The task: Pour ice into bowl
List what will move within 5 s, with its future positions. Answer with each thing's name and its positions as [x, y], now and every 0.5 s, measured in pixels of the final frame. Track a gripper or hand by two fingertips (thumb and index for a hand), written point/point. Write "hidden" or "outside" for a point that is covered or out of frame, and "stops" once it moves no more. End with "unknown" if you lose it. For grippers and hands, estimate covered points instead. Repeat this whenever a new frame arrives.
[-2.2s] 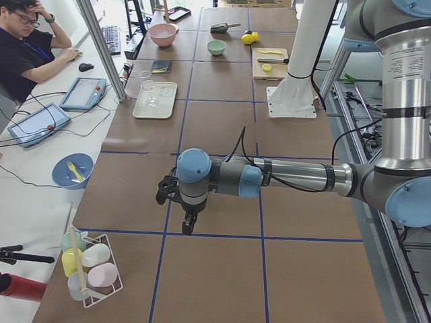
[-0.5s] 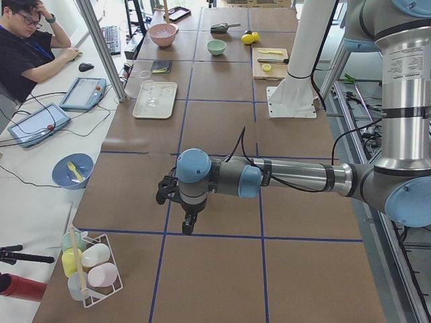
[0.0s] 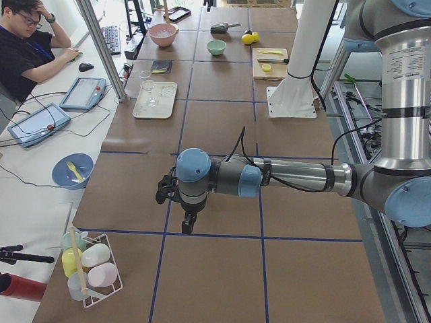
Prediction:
green bowl: [216, 47] [216, 47] [216, 47] [216, 47] [216, 47] [211, 52] [205, 58] [206, 72] [209, 99] [210, 110] [211, 117]
hand on the left: [36, 13]/[32, 7] [33, 10]/[27, 5] [30, 8]/[24, 2] [35, 8]/[29, 2] [40, 8]/[33, 2] [41, 7]/[34, 2] [41, 6]/[34, 1] [40, 6]/[33, 1] [39, 10]/[33, 6] [33, 12]/[27, 8] [25, 15]/[19, 11]
robot's right gripper: [209, 12]/[205, 6] [211, 26]/[207, 21] [214, 39]/[212, 35] [215, 44]/[213, 39] [215, 44]/[214, 43] [212, 44]/[212, 44] [205, 53]/[204, 53] [206, 71]/[206, 71] [210, 92]/[210, 92] [211, 108]/[211, 108] [210, 110]/[210, 106]

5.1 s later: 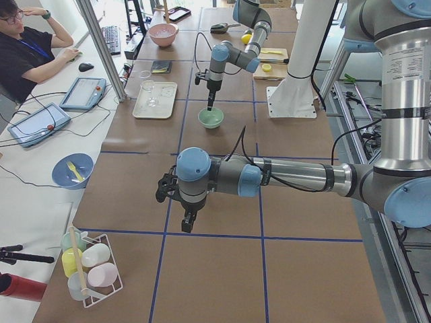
robot's left gripper: [189, 228]/[197, 204] [187, 225]/[195, 202] [177, 216]/[188, 194] [156, 195]/[172, 177] [145, 172]/[164, 157] [160, 169]/[175, 155] [177, 171]/[187, 156] [193, 175]/[198, 159] [203, 185]/[205, 168] [206, 189]/[208, 172] [205, 191]/[206, 175]
robot's right gripper: [209, 109]/[210, 104] [194, 87]/[196, 78] [189, 49]/[187, 42] [195, 19]/[190, 13] [206, 8]/[202, 2] [211, 8]/[208, 2] stops

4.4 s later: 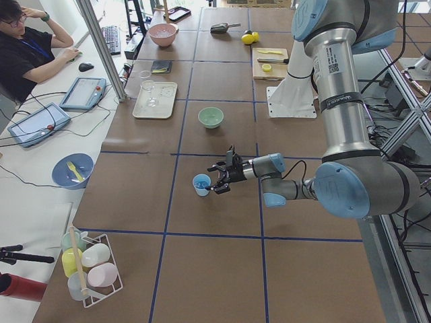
light blue cup: [202, 185] [202, 185] [202, 185] [201, 185] [199, 185] [198, 184] [198, 168] [199, 149] [200, 130] [196, 123] [194, 119]
hand on the left: [26, 16]/[20, 11] [25, 17]/[19, 11] [24, 17]/[18, 11] [34, 29]/[31, 26] [47, 43]/[46, 44] [60, 57]/[62, 62] [62, 59]/[65, 65] stops
robot's left gripper: [206, 188]/[208, 171] [205, 191]/[207, 175] [203, 193]/[205, 177] [198, 198]/[198, 182] [195, 198]/[195, 182] [194, 197]/[194, 182] [192, 190]/[193, 178] [193, 163]/[197, 153] [192, 139]/[198, 132] [188, 127]/[194, 125] [184, 121]/[190, 123]

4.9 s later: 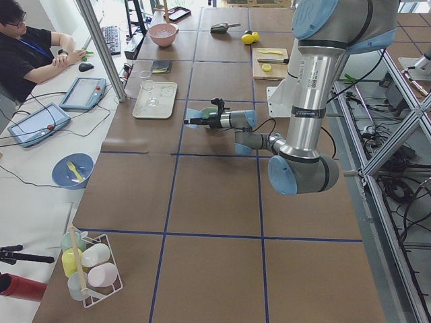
light blue cup: [194, 119] [195, 118] [196, 117] [197, 116] [199, 114] [201, 114] [202, 110] [204, 106] [207, 100] [212, 91] [214, 97]
hand on the left: [65, 60]/[67, 65] [65, 57]/[68, 62] [66, 54]/[69, 59] stops
hand on the right: [81, 50]/[87, 52] [76, 55]/[78, 59] [70, 59]/[69, 65] [68, 61]/[65, 67] stops
robot's left gripper: [184, 121]/[190, 123] [187, 119]/[192, 124] [188, 115]/[193, 123] [188, 111]/[191, 121] [192, 110]/[194, 121] [195, 109]/[197, 121] [196, 108]/[198, 120] [197, 104]/[198, 116] [199, 95]/[202, 104] [203, 93]/[210, 92] [206, 97]/[212, 90]

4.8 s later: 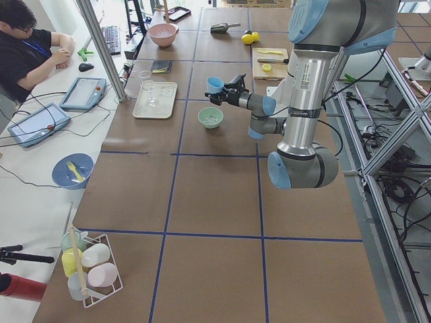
light blue cup: [215, 85] [212, 111] [210, 137] [207, 163] [207, 169] [205, 174] [202, 179] [203, 180] [203, 181] stops
robot's left gripper: [205, 94]/[212, 88] [204, 111]/[210, 103] [202, 146]/[207, 135] [200, 174]/[203, 161] [198, 184]/[200, 171] [197, 185]/[198, 172] [197, 189]/[198, 177] [197, 191]/[199, 179] [198, 191]/[200, 178] [198, 190]/[200, 173] [188, 187]/[190, 169]

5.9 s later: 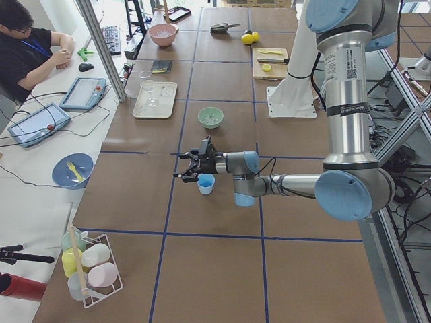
green bowl: [211, 118] [211, 118] [211, 118] [211, 118] [211, 118] [211, 118] [211, 118] [211, 118] [211, 118] [209, 113] [207, 104]
hand on the left: [67, 53]/[71, 58] [67, 53]/[71, 58] [67, 53]/[71, 58] outside outside [69, 44]/[66, 50] [69, 44]/[66, 50] [69, 44]/[66, 50] [69, 44]/[66, 50] [58, 40]/[54, 43] [37, 31]/[31, 27]
hand on the right: [69, 61]/[65, 67] [69, 61]/[65, 67] [72, 59]/[71, 64] [81, 52]/[87, 56] [80, 48]/[86, 52] [76, 45]/[81, 51] stops
robot's left gripper: [172, 174]/[178, 158] [153, 180]/[165, 167] [146, 205]/[159, 189] [164, 233]/[176, 212] [191, 238]/[197, 213] stops
robot's right gripper: [210, 3]/outside [210, 3]/outside [207, 2]/outside [204, 2]/outside [200, 12]/[197, 7] [200, 37]/[196, 33] [199, 73]/[197, 67] [205, 103]/[204, 95] [211, 112]/[210, 105] [211, 111]/[211, 109] [208, 102]/[208, 102]

